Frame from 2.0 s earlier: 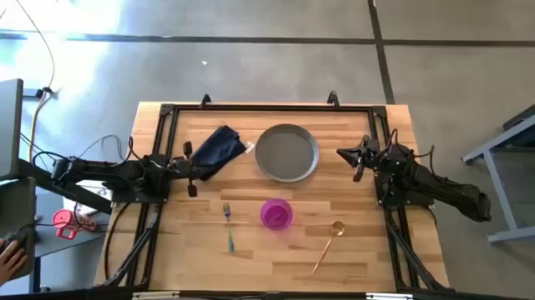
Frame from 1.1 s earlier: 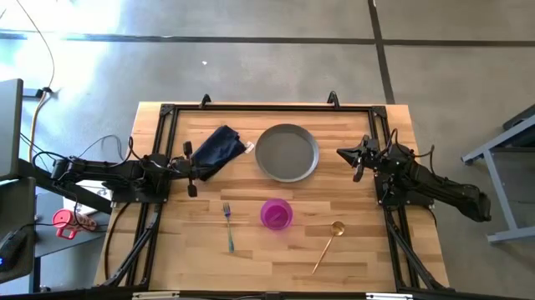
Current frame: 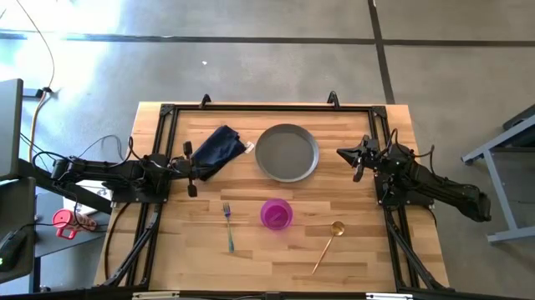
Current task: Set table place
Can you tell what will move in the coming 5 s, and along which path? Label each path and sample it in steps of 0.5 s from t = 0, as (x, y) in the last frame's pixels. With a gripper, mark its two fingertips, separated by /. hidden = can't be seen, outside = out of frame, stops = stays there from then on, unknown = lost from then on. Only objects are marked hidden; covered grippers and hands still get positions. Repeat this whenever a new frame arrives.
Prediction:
purple plastic cup: (277, 214) (277, 214) (277, 214) (277, 214) (277, 214) (277, 214) (277, 214) (277, 214) (276, 214) (274, 204) (272, 163)
robot's left gripper: (217, 168)/(217, 168) (217, 168)/(217, 168) (216, 160)/(216, 160) (214, 154)/(214, 154) (215, 157)/(215, 157) (215, 161)/(215, 161) (216, 166)/(217, 166) stops
robot's right gripper: (337, 151)/(337, 151) (337, 151)/(337, 151) (337, 151)/(337, 151) (339, 146)/(339, 146) (316, 154)/(316, 154) (290, 172)/(291, 167) (282, 200)/(283, 192) (279, 207)/(280, 199) (278, 207)/(278, 201) (275, 196)/(275, 196) (274, 136)/(274, 136)

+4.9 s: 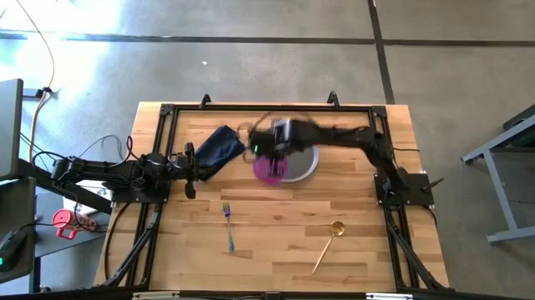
purple plastic cup: (270, 167) (278, 146) (283, 137) (285, 145) (287, 151) stops
robot's left gripper: (217, 169)/(217, 169) (217, 169)/(217, 169) (217, 169)/(217, 170) (217, 169)/(217, 170) (217, 169)/(217, 169) (217, 169)/(217, 169) (217, 169)/(217, 170) (217, 169)/(217, 170) (217, 169)/(217, 170) (217, 168)/(217, 168) (217, 151)/(217, 151)
robot's right gripper: (273, 149)/(273, 149) (290, 115)/(290, 115) (290, 131)/(290, 131) (291, 139)/(291, 139) (292, 142)/(292, 142) (290, 145)/(290, 145) (292, 146)/(292, 146) (288, 143)/(289, 139) (297, 134)/(299, 129) (329, 148)/(332, 145) (320, 153)/(323, 151)

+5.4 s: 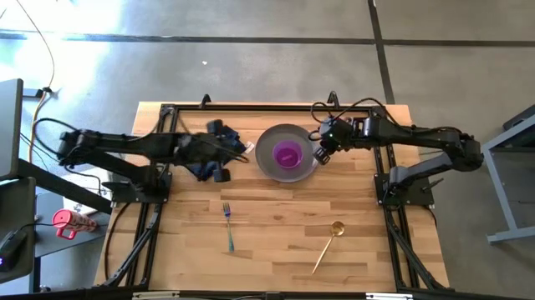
iridescent metal fork: (229, 227) (229, 227) (229, 227) (229, 227) (229, 227) (229, 227) (229, 227) hidden (229, 227) (228, 223) (227, 216)
robot's left gripper: (241, 148)/(241, 148) (258, 130)/(258, 130) (257, 123)/(257, 123) (240, 153)/(240, 153) (222, 192)/(222, 192) (219, 198)/(220, 199) (213, 216)/(219, 221) (225, 230)/(232, 232) (228, 234)/(235, 235) (228, 233)/(235, 235) (233, 234)/(233, 235)
robot's right gripper: (321, 143)/(323, 141) (331, 131)/(334, 129) (326, 118)/(326, 118) (317, 125)/(317, 125) (321, 124)/(321, 124) (326, 128)/(326, 128) (329, 124)/(329, 124) (327, 113)/(327, 113) stops

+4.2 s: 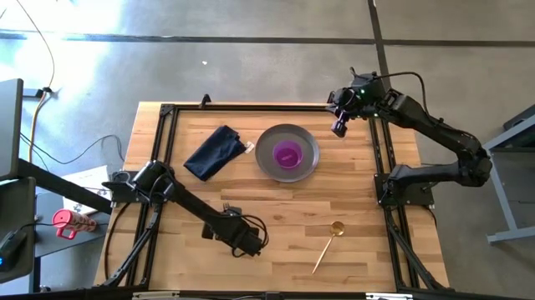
iridescent metal fork: (229, 227) (228, 220) (226, 213) (225, 207) (224, 204) stops
robot's left gripper: (228, 234)/(235, 235) (229, 234)/(236, 235) (233, 231)/(233, 231) (227, 214)/(227, 214) (222, 208)/(227, 209) (222, 200)/(230, 200) (228, 198)/(229, 203) (219, 190)/(219, 191) (222, 192)/(215, 195) (225, 198)/(218, 201) (223, 200)/(216, 202)
robot's right gripper: (326, 109)/(326, 109) (326, 109)/(326, 109) (326, 109)/(326, 109) (322, 116)/(322, 116) (322, 117)/(322, 117) (323, 119)/(323, 119) (322, 117)/(322, 117) (323, 111)/(323, 111) (320, 116)/(320, 116) stops

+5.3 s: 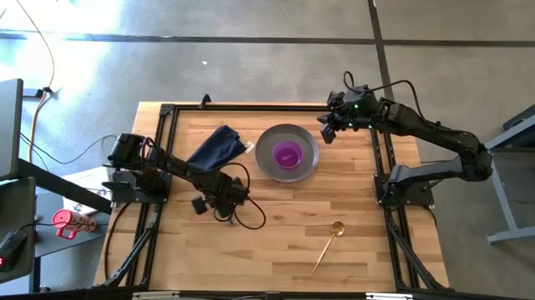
iridescent metal fork: (222, 203) (226, 202) (232, 198) (239, 194) (245, 190) (251, 185) (257, 180) (261, 178) stops
robot's left gripper: (223, 201)/(219, 202) (223, 200)/(223, 200) (234, 200)/(234, 200) (231, 194)/(231, 194) (247, 185)/(247, 185) (253, 177)/(253, 177) stops
robot's right gripper: (318, 119)/(318, 119) (317, 120)/(317, 120) (317, 120)/(317, 120) (309, 152)/(309, 152) (300, 178)/(300, 178) (282, 190)/(281, 187) (271, 197)/(270, 194) (271, 192)/(271, 189) (276, 193)/(276, 189) (270, 194)/(270, 189) (270, 198)/(270, 193)

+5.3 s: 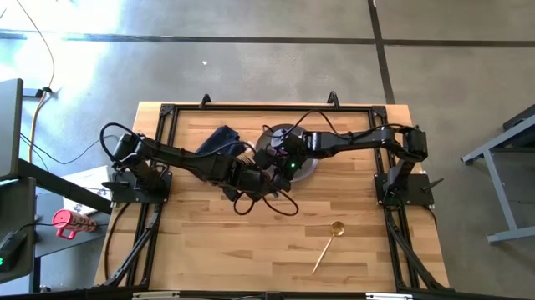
iridescent metal fork: (265, 177) (267, 177) (269, 174) hidden hidden (330, 139) (334, 151) (332, 155) stops
robot's left gripper: (258, 173)/(258, 173) (259, 174)/(259, 174) (261, 170)/(260, 172) (260, 158)/(255, 165) (243, 163)/(241, 171) (247, 167)/(245, 175) stops
robot's right gripper: (269, 193)/(269, 188) (271, 194)/(272, 191) (272, 190)/(272, 190) (281, 173)/(281, 173) (333, 131)/(333, 131) (324, 155)/(324, 155) (330, 168)/(330, 168) (328, 170)/(328, 170) stops

